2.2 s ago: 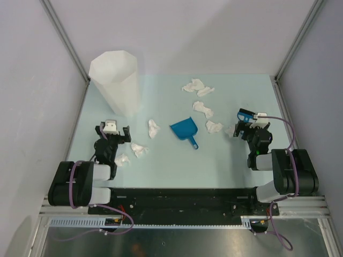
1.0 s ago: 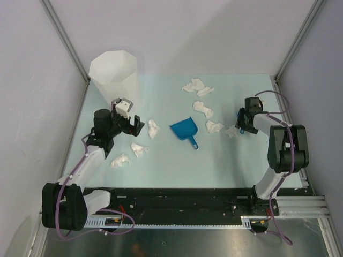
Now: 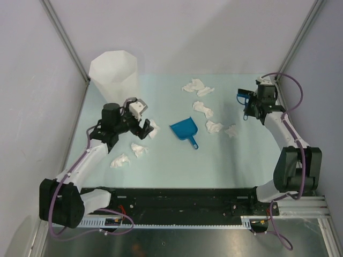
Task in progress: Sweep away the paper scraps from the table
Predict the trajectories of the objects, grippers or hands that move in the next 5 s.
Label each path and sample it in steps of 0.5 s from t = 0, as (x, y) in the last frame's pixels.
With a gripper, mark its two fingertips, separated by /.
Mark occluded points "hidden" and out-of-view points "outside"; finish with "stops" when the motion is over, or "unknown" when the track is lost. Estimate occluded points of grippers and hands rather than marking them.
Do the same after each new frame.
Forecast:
blue dustpan: (185, 131) (185, 131) (185, 131) (185, 131) (185, 131) (185, 131) (185, 131) (185, 131) (185, 131) (186, 126) (184, 117)
blue hand brush: (245, 101) (193, 116) (178, 125) (175, 126) (176, 128) (179, 131) (197, 127) (230, 116) (234, 122) (232, 122) (218, 123)
robot's left gripper: (142, 116)/(153, 128) (164, 103)/(167, 123) (170, 117)/(164, 135) (165, 128)/(165, 128) (171, 123)/(171, 123) (178, 133)/(178, 133) (176, 120)/(181, 132) (180, 137)/(196, 143) (185, 141)/(201, 144) (190, 139)/(196, 140) (175, 132)/(175, 132)
robot's right gripper: (247, 111)/(247, 111) (191, 128)/(191, 127) (179, 134)/(180, 134) (177, 132)/(177, 132) (194, 116)/(205, 108) (185, 125)/(190, 117) (201, 109)/(202, 109) (239, 104)/(239, 104) (239, 111)/(240, 111) (239, 111)/(239, 111) (226, 113)/(226, 113)

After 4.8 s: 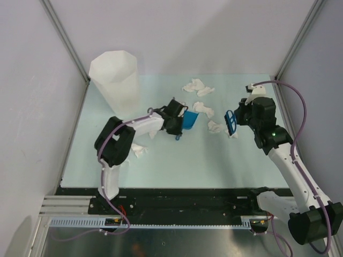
blue dustpan: (186, 122) (167, 102) (141, 81) (140, 83) (150, 106) (152, 138) (154, 153) (157, 150) (160, 144) (163, 124) (145, 74)
blue hand brush: (231, 122) (178, 136) (118, 158) (140, 144) (171, 132) (194, 130) (187, 133) (177, 128) (185, 116) (197, 118) (210, 119)
white paper scrap: (153, 128) (153, 128) (153, 128) hidden (160, 122) (161, 122) (162, 122) (162, 122) (162, 122) hidden (162, 122)
white paper scrap: (139, 149) (139, 149) (139, 149) (152, 145) (184, 136) (186, 136) (176, 139) (166, 143) (163, 142) (163, 125) (157, 96)
white paper scrap: (120, 161) (120, 161) (120, 161) (140, 148) (172, 137) (173, 137) (167, 136) (160, 133) (159, 130) hidden (159, 130)
robot's left gripper: (180, 135)/(181, 135) (158, 105)/(158, 105) (129, 102)/(129, 102) (127, 104)/(127, 104) (134, 122)/(134, 122) (135, 150)/(135, 150) (137, 163)/(137, 163) (142, 159)/(142, 159) (145, 154)/(145, 154) (148, 139)/(148, 139) (140, 98)/(140, 98)
robot's right gripper: (236, 112)/(237, 112) (177, 123)/(177, 123) (122, 146)/(122, 146) (144, 133)/(144, 133) (177, 120)/(178, 120) (202, 109)/(202, 109) (191, 122)/(191, 121) (168, 125)/(169, 125) (190, 106)/(190, 106) (202, 107)/(202, 107) (217, 110)/(218, 110)

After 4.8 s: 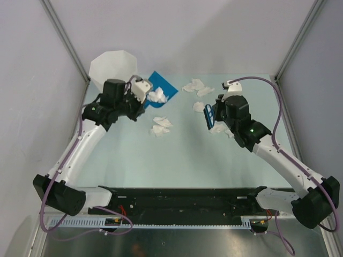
blue dustpan: (158, 91) (117, 36) (96, 33) (105, 36) (123, 68) (146, 110) (161, 141) (165, 152) (167, 152) (157, 117) (139, 62)
blue hand brush: (210, 116) (213, 126) (211, 127) (185, 122) (163, 118) (176, 125) (192, 117) (212, 137) (181, 134) (199, 123) (219, 123)
white paper scrap: (162, 122) (162, 122) (162, 122) (162, 122) (164, 122) (183, 128) (188, 129) (188, 129) hidden (181, 127) (181, 127)
white paper scrap: (159, 130) (159, 130) (159, 130) (159, 130) (159, 130) (181, 140) (189, 143) (190, 143) (168, 151) (156, 117) (140, 66)
robot's left gripper: (144, 110)/(144, 110) (111, 63)/(111, 63) (87, 53)/(87, 53) (96, 53)/(96, 53) (109, 94)/(109, 94) (129, 126)/(129, 126) (145, 149)/(145, 149) (149, 158)/(149, 158) (150, 158)/(150, 158) (154, 144)/(154, 144) (136, 86)/(136, 86)
robot's right gripper: (215, 106)/(215, 106) (217, 116)/(218, 116) (216, 117)/(216, 117) (203, 113)/(203, 113) (160, 103)/(160, 103) (182, 115)/(182, 115) (200, 108)/(200, 108) (217, 123)/(217, 123) (181, 127)/(181, 127) (224, 103)/(225, 103) (234, 110)/(234, 110)

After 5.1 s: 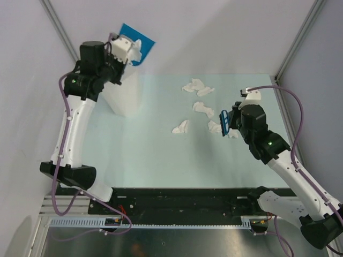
blue dustpan: (134, 46) (91, 30) (94, 38) (101, 40) (126, 78) (147, 138) (148, 148) (150, 144) (157, 140) (162, 116) (146, 66)
blue hand brush: (225, 123) (218, 129) (215, 129) (206, 122) (192, 116) (189, 120) (190, 120) (165, 135) (171, 121) (198, 98) (210, 109)
white paper scrap: (181, 127) (181, 127) (181, 127) (181, 127) (179, 129) (177, 132) (172, 134) (157, 141) (157, 137) (155, 117) (145, 77)
white paper scrap: (136, 51) (92, 38) hidden hidden hidden hidden hidden hidden hidden hidden hidden
robot's left gripper: (123, 71)/(123, 71) (84, 54)/(84, 54) (85, 58)/(85, 58) (84, 48)/(84, 48) (118, 100)/(118, 100) (129, 150)/(129, 150) (131, 154)/(131, 154) (133, 150)/(133, 150) (142, 150)/(142, 150) (148, 130)/(148, 130) (133, 84)/(133, 84)
robot's right gripper: (231, 113)/(232, 113) (224, 119)/(224, 119) (221, 120)/(221, 120) (208, 113)/(208, 113) (189, 110)/(190, 110) (188, 114)/(188, 113) (197, 114)/(197, 114) (166, 123)/(166, 123) (174, 113)/(174, 113) (207, 87)/(207, 87) (215, 101)/(216, 101)

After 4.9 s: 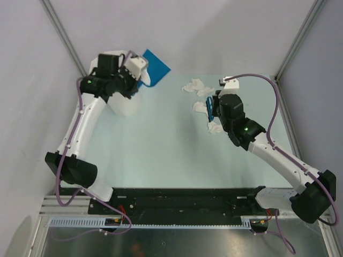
blue dustpan: (151, 70) (109, 37) (95, 37) (95, 47) (107, 49) (144, 103) (150, 140) (156, 149) (160, 156) (160, 155) (160, 153)
blue hand brush: (210, 109) (209, 111) (204, 114) (206, 115) (225, 117) hidden (195, 143) (205, 141) (191, 142) stops
white paper scrap: (215, 127) (215, 127) (215, 127) (215, 127) (215, 127) (211, 130) (190, 147) (188, 148) (183, 146) stops
robot's left gripper: (137, 89)/(137, 89) (98, 61)/(98, 61) (86, 60)/(86, 60) (85, 65)/(85, 65) (91, 70)/(91, 70) (127, 119)/(127, 119) (134, 150)/(134, 150) (140, 157)/(140, 157) (142, 161)/(143, 164) (141, 156)/(144, 165) (142, 162)/(142, 162)
robot's right gripper: (215, 100)/(215, 100) (214, 103)/(214, 103) (208, 105)/(208, 105) (206, 106)/(206, 106) (230, 102)/(230, 102) (226, 123)/(227, 122) (195, 132)/(195, 132) (205, 127)/(205, 127) (193, 133)/(193, 133) stops

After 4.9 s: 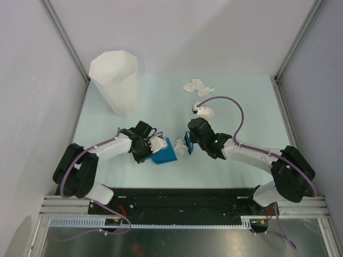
blue dustpan: (161, 153) (157, 155) (158, 155) (163, 148) (156, 94) (126, 47) (89, 40) (92, 46) (97, 49) (100, 42) (126, 84)
blue hand brush: (189, 142) (185, 142) (175, 147) (192, 128) (221, 124) (218, 130) (216, 132) (216, 131) (218, 130) (218, 120) hidden
white paper scrap: (181, 146) (178, 145) (165, 152) (162, 147) (153, 100) (126, 56) hidden (96, 47) hidden hidden hidden
white paper scrap: hidden hidden (203, 127) (203, 127) (203, 127) (203, 127) (203, 127) (203, 127) (203, 127) (203, 127) (192, 134)
robot's left gripper: (143, 161)/(143, 161) (136, 160)/(136, 161) (139, 161)/(139, 161) (145, 158)/(145, 158) (141, 113)/(141, 113) (114, 72)/(114, 72) (79, 65)/(79, 65) (81, 64)/(81, 64) (85, 63)/(85, 63) (85, 64)/(85, 64) (112, 108)/(112, 108)
robot's right gripper: (192, 132)/(192, 132) (192, 132)/(192, 132) (171, 137)/(172, 137) (198, 119)/(198, 119) (229, 115)/(230, 115) (225, 121)/(226, 121) (223, 122)/(223, 122) (222, 121)/(223, 121) (223, 121)/(224, 121) (222, 110)/(222, 110) (192, 128)/(193, 128)

